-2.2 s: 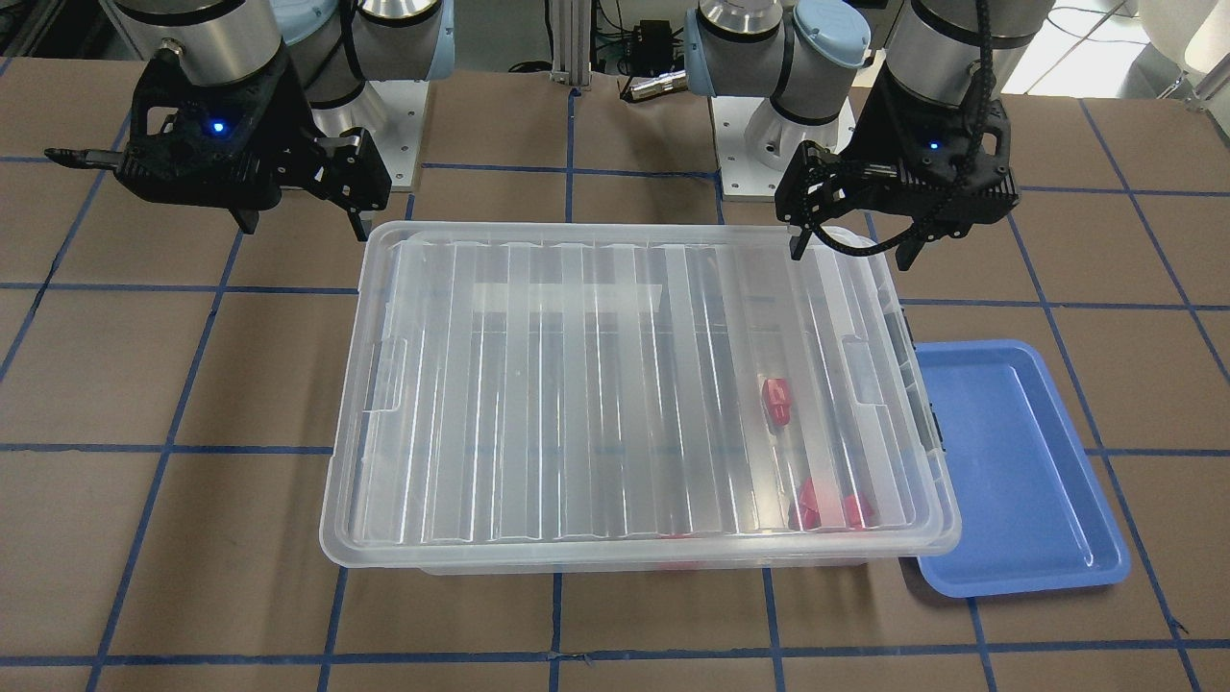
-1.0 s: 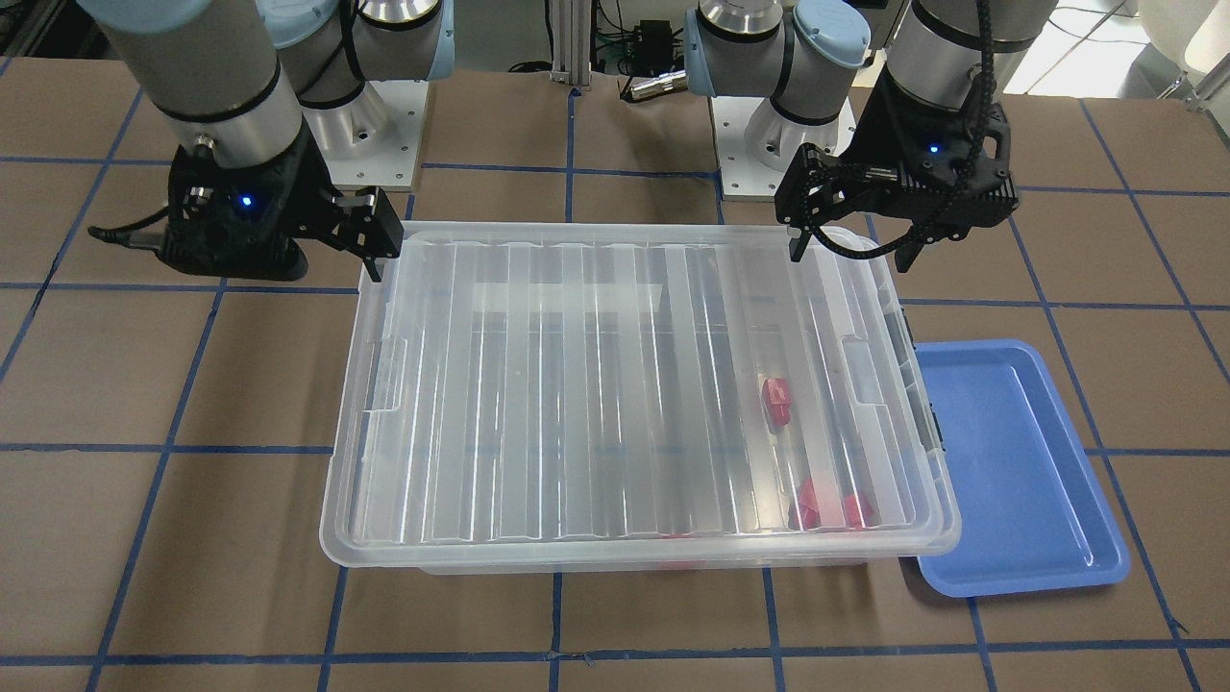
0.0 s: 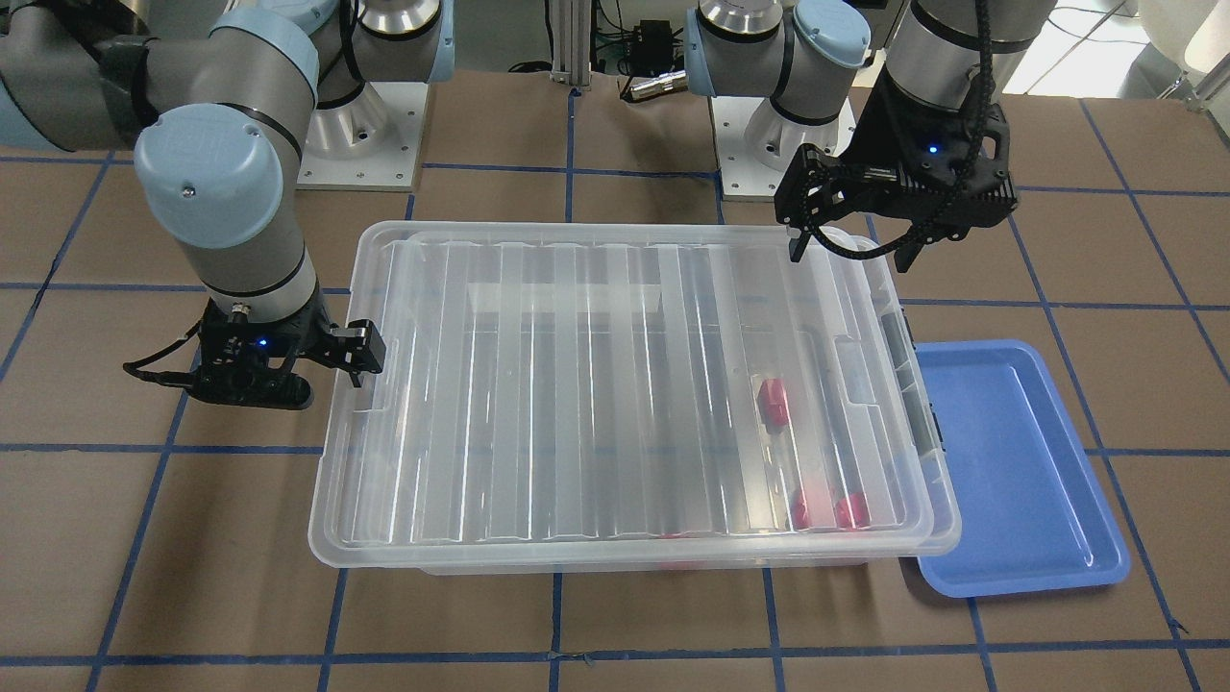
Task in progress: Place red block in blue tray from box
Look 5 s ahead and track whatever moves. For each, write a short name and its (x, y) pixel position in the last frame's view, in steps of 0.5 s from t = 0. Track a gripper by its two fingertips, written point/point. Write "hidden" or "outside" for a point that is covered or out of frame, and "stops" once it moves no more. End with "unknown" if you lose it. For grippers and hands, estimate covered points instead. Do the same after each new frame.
clear plastic box lid: (621, 386) (569, 386) (517, 386) (472, 386) (449, 386) stops
robot's left gripper: (892, 267)/(796, 257) (891, 268)/(796, 259) (891, 270)/(795, 260) (889, 273)/(794, 264) (891, 285)/(795, 275) (873, 294)/(782, 284) (855, 359)/(775, 352) (830, 379)/(759, 375) (815, 393)/(748, 395) (801, 394)/(739, 397) (797, 395)/(739, 399)
robot's right gripper: (354, 377)/(266, 370) (302, 382)/(213, 372) (243, 384)/(153, 372) (208, 382)/(117, 371) (180, 380)/(90, 366) (178, 380)/(88, 365) (217, 369)/(124, 359) (333, 301)/(232, 301) (377, 278)/(277, 280) stops

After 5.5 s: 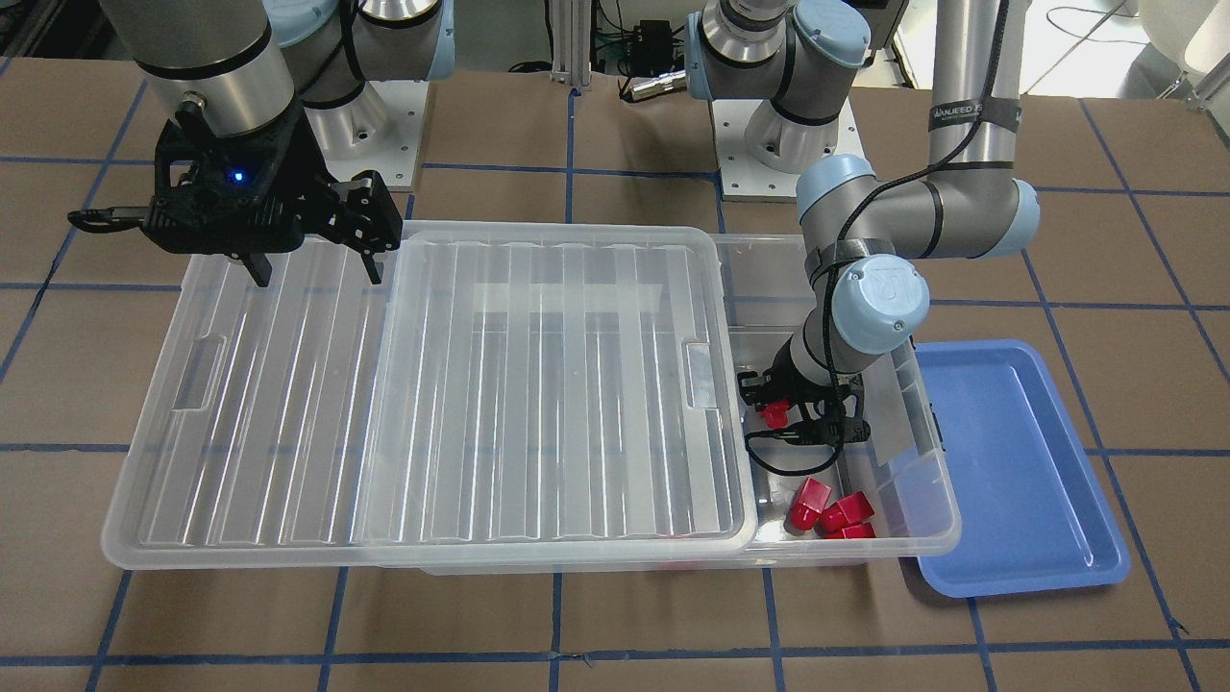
clear plastic box lid: (442, 386) (442, 386) (442, 386) (442, 386) (442, 386) (442, 386) (442, 386) (447, 386) (484, 386) (521, 386) (557, 386)
red block: (773, 409) (818, 406) (871, 404) (952, 418) (971, 439) (990, 459) stops
robot's left gripper: (783, 403)/(759, 405) (811, 406)/(785, 407) (876, 395)/(847, 398) (1007, 397)/(979, 397) (1029, 426)/(1005, 424) (1012, 455)/(988, 454) (1048, 437)/(985, 434) (1038, 398)/(961, 390) (932, 347)/(843, 334) (865, 304)/(772, 290) (861, 290)/(767, 277)
robot's right gripper: (374, 276)/(272, 278) (374, 276)/(272, 278) (375, 277)/(273, 280) (372, 277)/(270, 280) (367, 279)/(266, 280) (209, 306)/(107, 311) (136, 334)/(40, 336) (148, 350)/(59, 350) (165, 350)/(77, 350) (233, 359)/(147, 358) (316, 364)/(231, 365)

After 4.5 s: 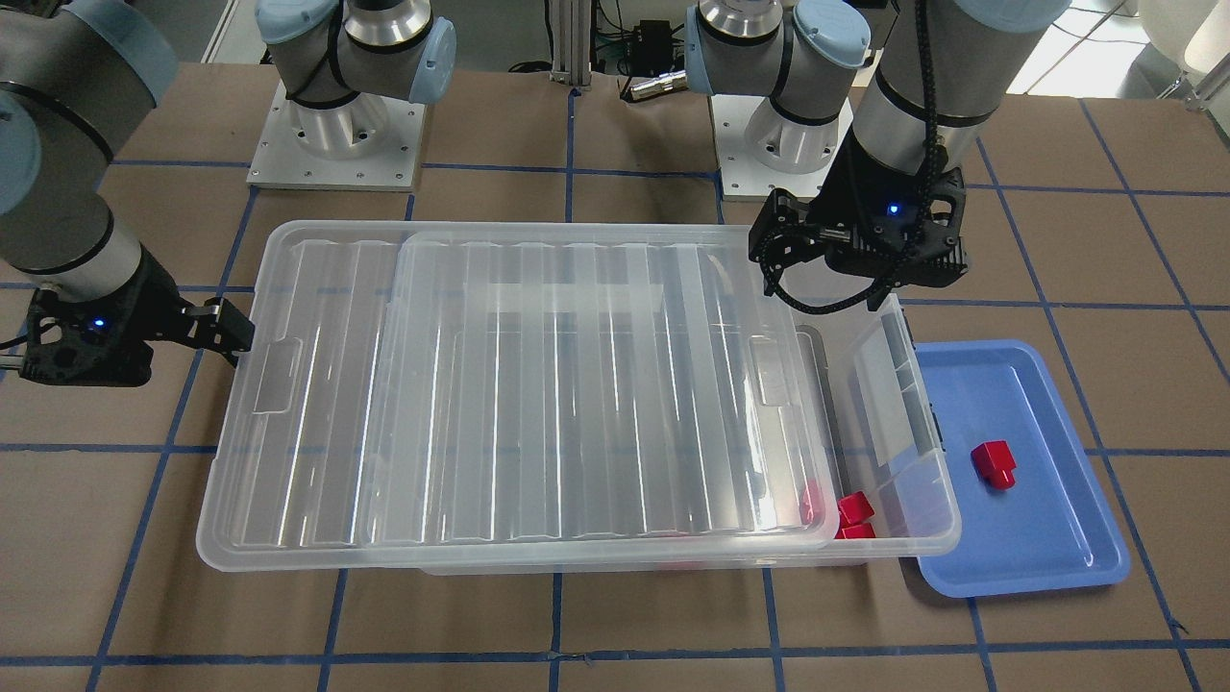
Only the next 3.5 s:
clear plastic box lid: (523, 386) (559, 386) (595, 386) (632, 386) stops
robot's left gripper: (864, 303)/(771, 289) (861, 290)/(767, 277) (887, 275)/(790, 270) (891, 275)/(794, 271) (893, 275)/(796, 269) (893, 271)/(796, 264) stops
robot's right gripper: (239, 360)/(153, 358) (320, 364)/(235, 366) (343, 371)/(258, 374) (320, 341)/(222, 342) (356, 273)/(250, 272) stops

